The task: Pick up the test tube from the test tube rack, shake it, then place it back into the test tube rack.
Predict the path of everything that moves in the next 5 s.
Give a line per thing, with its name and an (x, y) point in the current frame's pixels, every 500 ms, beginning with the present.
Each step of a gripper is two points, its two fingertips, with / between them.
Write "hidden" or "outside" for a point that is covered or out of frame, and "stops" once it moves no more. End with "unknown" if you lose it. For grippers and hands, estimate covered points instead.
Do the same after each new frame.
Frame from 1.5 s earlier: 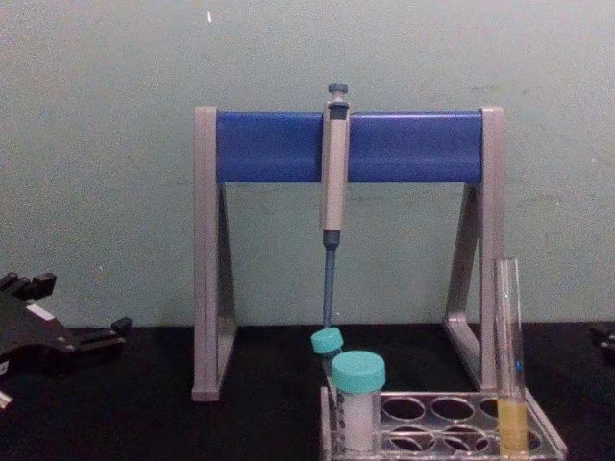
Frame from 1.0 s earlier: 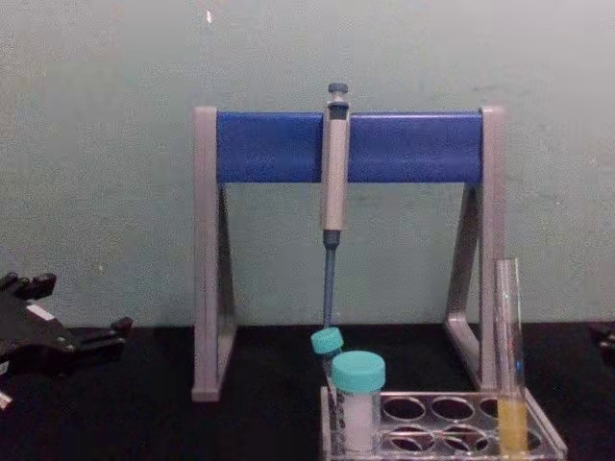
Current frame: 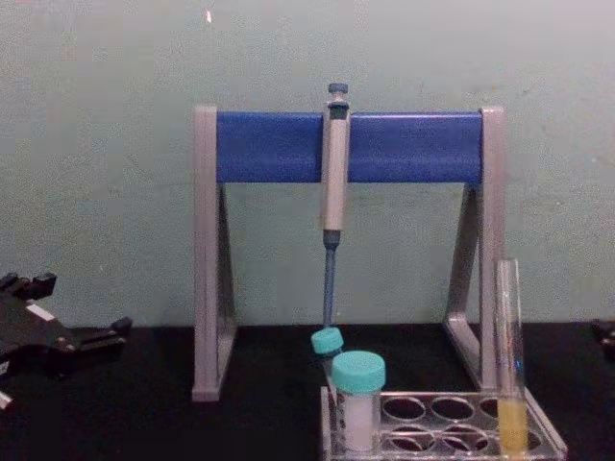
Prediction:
robot's right gripper: (601, 326)/outside (598, 320)/outside (582, 305)/outside (537, 328)/(585, 290) (517, 339)/(555, 304) (507, 337)/(539, 303) (489, 340)/(516, 306) (489, 337)/(511, 303) (483, 339)/(505, 306) (470, 338)/(492, 307) (468, 339)/(490, 307)

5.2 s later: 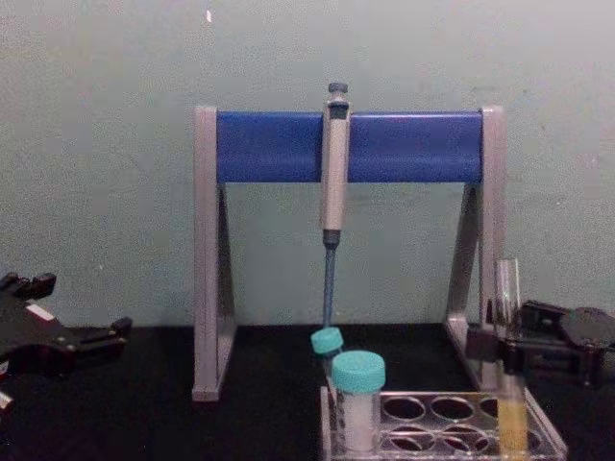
glass test tube with yellow liquid: (511, 380) (511, 380) (511, 380) (511, 380) (512, 379) (514, 361) (519, 327) (509, 282) (472, 257) (462, 253) (460, 252)
robot's right gripper: (468, 339)/(490, 307) (469, 334)/(485, 310) (477, 326)/(483, 317) (478, 326)/(483, 318) (478, 326)/(483, 318) (483, 302)/(487, 294) (492, 268)/(496, 260) (487, 220)/(492, 212) (446, 193)/(452, 186) (435, 191)/(442, 184) (436, 191)/(442, 185)

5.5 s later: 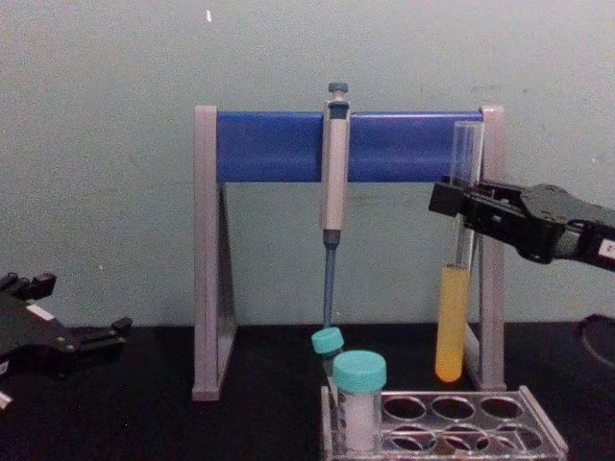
glass test tube with yellow liquid: (458, 252) (453, 250) (447, 249) (463, 258) (494, 260) (483, 246) (487, 253) (516, 274) (512, 278) (486, 271) (489, 279)
robot's right gripper: (435, 191)/(441, 185) (438, 186)/(444, 180) (419, 182)/(424, 176) (434, 188)/(437, 181) (477, 206)/(481, 198) (455, 183)/(460, 175) (442, 175)/(445, 169) (481, 210)/(482, 201) (486, 202)/(490, 193) (452, 193)/(456, 185) (451, 215)/(452, 207)

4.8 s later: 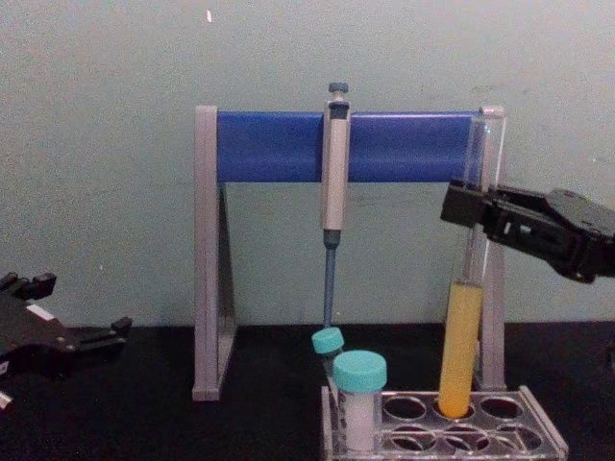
glass test tube with yellow liquid: (471, 267) (517, 297) (505, 260) (503, 259) (523, 268) (539, 284) (536, 306) (529, 331) (524, 360) (520, 375) (518, 382)
robot's right gripper: (447, 198)/(449, 190) (493, 224)/(493, 215) (483, 194)/(486, 186) (478, 192)/(481, 184) (500, 202)/(502, 193) (516, 221)/(519, 211) (513, 242)/(516, 231) (503, 273)/(507, 262) (498, 305)/(501, 294) (493, 324)/(496, 312) (490, 335)/(493, 324)

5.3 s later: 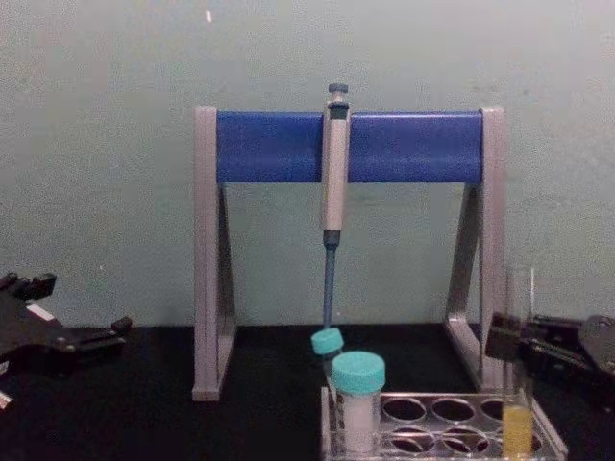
glass test tube with yellow liquid: (517, 386) (508, 385) (501, 384) stops
robot's right gripper: (490, 335)/(494, 324) (490, 337)/(494, 325) (483, 346)/(493, 314) (484, 354)/(497, 308) (510, 243)/(543, 199) (580, 191)/outside (560, 286)/outside (556, 292)/outside stops

